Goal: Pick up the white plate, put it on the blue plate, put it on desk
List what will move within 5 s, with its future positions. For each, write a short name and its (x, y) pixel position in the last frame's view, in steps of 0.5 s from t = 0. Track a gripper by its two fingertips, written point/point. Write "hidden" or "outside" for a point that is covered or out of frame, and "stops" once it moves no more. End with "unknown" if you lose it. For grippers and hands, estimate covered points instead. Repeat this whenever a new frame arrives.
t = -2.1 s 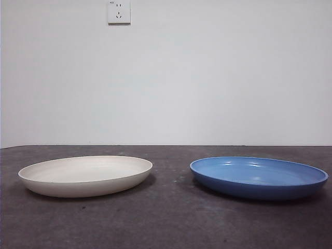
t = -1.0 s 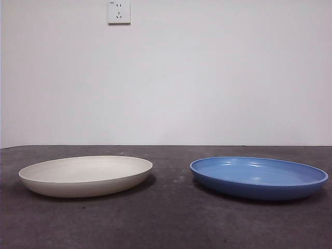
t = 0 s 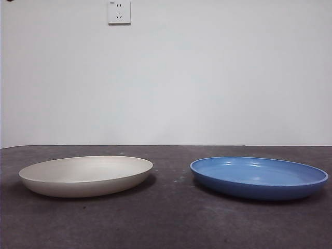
white plate: (86, 176) (86, 176) (86, 176) (86, 176) (86, 176) (89, 177) (95, 162) (104, 129) (153, 94) (212, 104) (247, 137)
left gripper: outside (0, 50)/(22, 28) (6, 93)/(51, 78) (25, 134)/(68, 123) (26, 160)/(68, 155) (33, 171)/(58, 171) (46, 154)/(51, 156) (54, 116)/(59, 119) (98, 91)/(103, 91) (152, 103)/(158, 102) (185, 130)/(190, 130)

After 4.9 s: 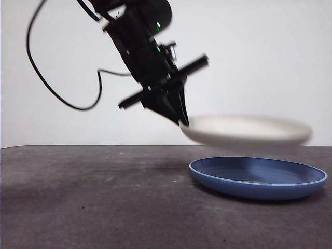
white plate: (245, 133) (257, 160) (258, 167) (255, 170) stops
left gripper: (183, 127)/(188, 126) (192, 150)/(197, 151) (191, 157)/(203, 154) (184, 147)/(208, 139) (167, 92)/(189, 82) (123, 28)/(144, 14) (87, 12)/(106, 0) (78, 7)/(96, 0) stops
right gripper: outside outside outside outside outside outside outside outside (303, 84)/(331, 95) (292, 127)/(330, 134) (293, 161)/(324, 165)

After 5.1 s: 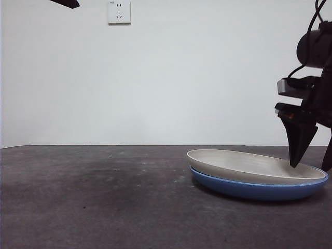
white plate: (255, 170) (255, 170) (255, 170) (252, 161) (240, 138) (201, 131) (172, 147) (159, 164) (159, 167) stops
blue plate: (258, 178) (258, 178) (259, 178) (256, 169) (244, 145) (205, 138) (175, 154) (162, 172) (161, 175) stops
right gripper: (293, 168)/(323, 171) (298, 176)/(316, 173) (303, 174)/(308, 171) (299, 157)/(305, 155) (287, 125)/(292, 123) (251, 121)/(256, 119) (223, 141)/(229, 140) (212, 163)/(218, 162) (206, 162)/(223, 167) (210, 126)/(234, 136) (234, 70)/(260, 86)

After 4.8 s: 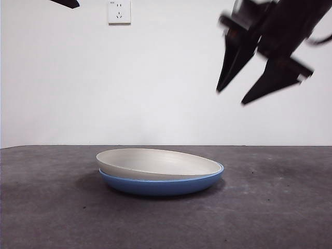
right gripper: (218, 92)/(243, 104) (262, 31)/(288, 56) (289, 0)/(311, 24) (295, 0)/(307, 17) (288, 1)/(295, 8) (285, 0)/(290, 6) stops

